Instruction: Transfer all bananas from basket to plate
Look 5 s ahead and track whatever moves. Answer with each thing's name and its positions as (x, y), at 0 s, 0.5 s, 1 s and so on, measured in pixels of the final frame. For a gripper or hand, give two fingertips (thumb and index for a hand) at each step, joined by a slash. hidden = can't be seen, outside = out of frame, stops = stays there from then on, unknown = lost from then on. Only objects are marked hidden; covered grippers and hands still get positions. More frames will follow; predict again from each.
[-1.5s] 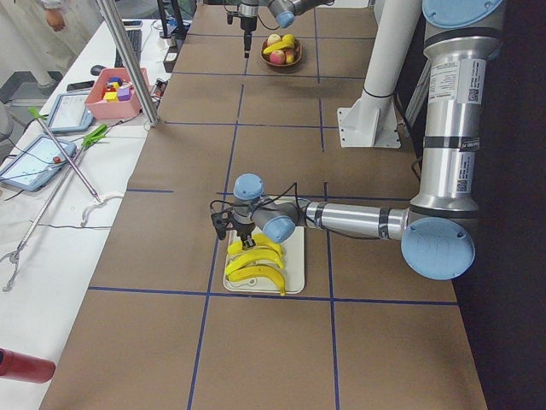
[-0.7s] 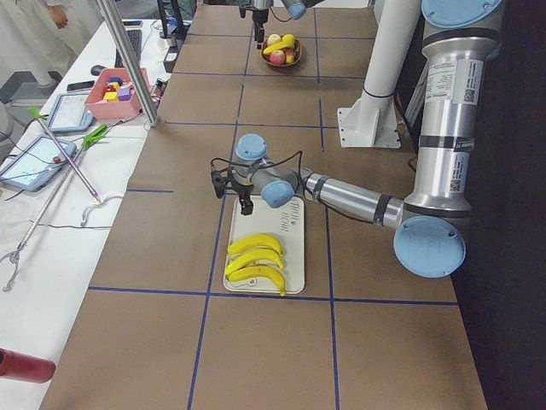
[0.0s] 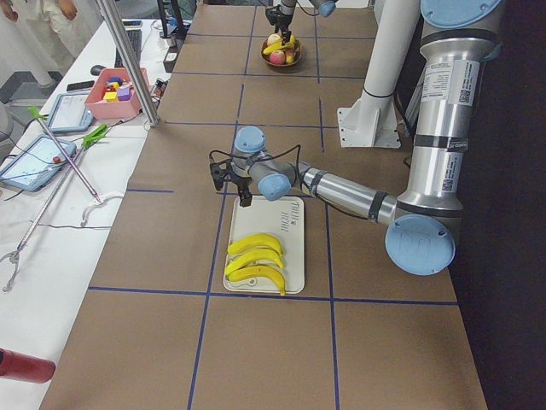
yellow banana: (279, 46) (279, 46) (279, 46) (279, 46) (279, 46) (279, 46) (278, 46) (274, 43) (269, 39) (263, 34) (250, 54)
hand on the left: (17, 15)/(15, 22) (20, 19)/(19, 26) (24, 23)/(23, 30) (32, 25)/(30, 32) (42, 27)/(38, 34) (51, 29)/(47, 36) (58, 29)/(54, 36) (60, 26)/(57, 33) (60, 23)/(57, 30) (59, 20)/(56, 27) (53, 21)/(51, 29)
hand on the right: (66, 14)/(70, 20) (78, 16)/(82, 22) (90, 18)/(94, 23) outside outside outside outside outside outside outside outside
robot's left gripper: (242, 204)/(235, 183) (242, 204)/(235, 183) (242, 205)/(235, 183) (242, 205)/(235, 184) (242, 205)/(235, 184) (242, 205)/(235, 184) (242, 205)/(235, 184) (242, 205)/(235, 184) (241, 203)/(234, 182) (238, 185)/(232, 164) (239, 154)/(234, 131)
robot's right gripper: (281, 45)/(275, 33) (291, 47)/(284, 36) (294, 48)/(287, 38) (293, 48)/(287, 39) (293, 48)/(287, 40) (292, 47)/(288, 42) (292, 47)/(288, 42) (291, 45)/(287, 41) (288, 36)/(284, 32) (279, 38)/(276, 34) (265, 56)/(263, 53)

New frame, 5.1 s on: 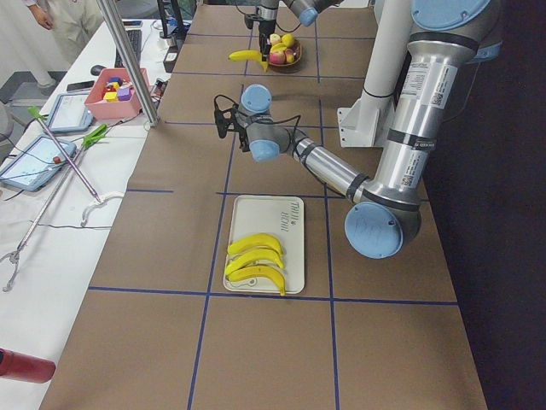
yellow banana: (248, 56) (252, 70) (256, 79) (258, 79) (260, 80) (260, 80) (260, 81) (260, 82) (260, 85) (258, 91) (247, 132)
hand on the left: (52, 21)/(50, 29) (64, 20)/(61, 28) (71, 20)/(69, 27) (69, 20)/(67, 27) (68, 20)/(66, 27) (67, 20)/(66, 27) (68, 20)/(66, 27) (68, 20)/(66, 27) (67, 20)/(65, 27) (64, 21)/(62, 27) (56, 24)/(54, 30)
robot's left gripper: (240, 150)/(235, 128) (247, 125)/(242, 102) (249, 106)/(244, 84) (254, 96)/(249, 75) (255, 93)/(251, 72) (256, 92)/(251, 73) (256, 89)/(252, 74) (254, 86)/(252, 78) (254, 87)/(252, 80) (251, 98)/(249, 91) (241, 129)/(238, 122)
robot's right gripper: (265, 59)/(263, 55) (264, 75)/(263, 73) (269, 84)/(268, 83) (276, 89)/(274, 88) (278, 89)/(276, 89) (279, 89)/(277, 89) (279, 89)/(277, 89) (278, 88)/(276, 88) (278, 84)/(274, 84) (270, 71)/(267, 71) (258, 62)/(257, 59)

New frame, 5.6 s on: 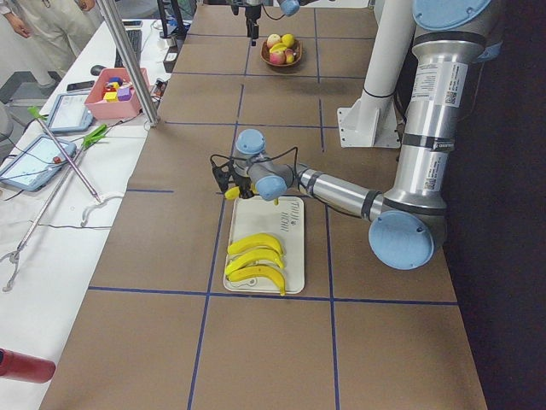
yellow banana: (253, 191) (260, 220) (259, 224) (258, 225) (257, 229) (257, 229) (257, 229) hidden hidden hidden hidden
hand on the left: (27, 30)/(27, 37) (14, 34)/(12, 41) (11, 39)/(9, 45) (12, 43)/(10, 50) (21, 49)/(19, 55) (13, 61)/(10, 67) (12, 68)/(9, 73) (23, 65)/(20, 71) (33, 61)/(32, 68) (38, 65)/(36, 72) (42, 70)/(40, 78)
hand on the right: (81, 7)/(85, 10) (69, 11)/(74, 15) (69, 18)/(73, 23) (71, 25)/(76, 31) (78, 29)/(82, 35) (65, 35)/(69, 40) (58, 37)/(63, 42) (62, 33)/(66, 38) (65, 30)/(69, 34) (69, 31)/(73, 35) (72, 34)/(76, 38)
robot's left gripper: (240, 187)/(236, 180) (250, 228)/(247, 221) (249, 228)/(245, 222) (245, 232)/(241, 225) (246, 235)/(236, 218) (235, 241)/(227, 218) (225, 265)/(229, 239) (232, 283)/(239, 254) (240, 289)/(247, 259) (240, 301)/(247, 270) (242, 296)/(247, 265)
robot's right gripper: (254, 48)/(250, 40) (257, 43)/(252, 35) (257, 42)/(252, 35) (257, 42)/(252, 35) (256, 40)/(251, 32) (256, 28)/(252, 21) (259, 15)/(253, 8) (262, 4)/outside (266, 1)/outside stops

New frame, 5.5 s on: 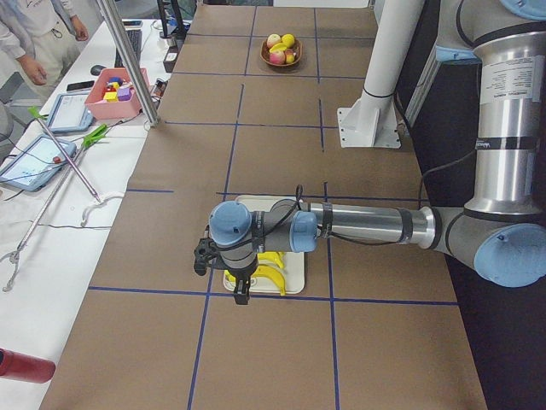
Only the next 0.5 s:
hand on the left: (45, 75)/(44, 84) (40, 96)/(33, 109)
hand on the right: (75, 36)/(79, 40) (60, 52)/(64, 57)

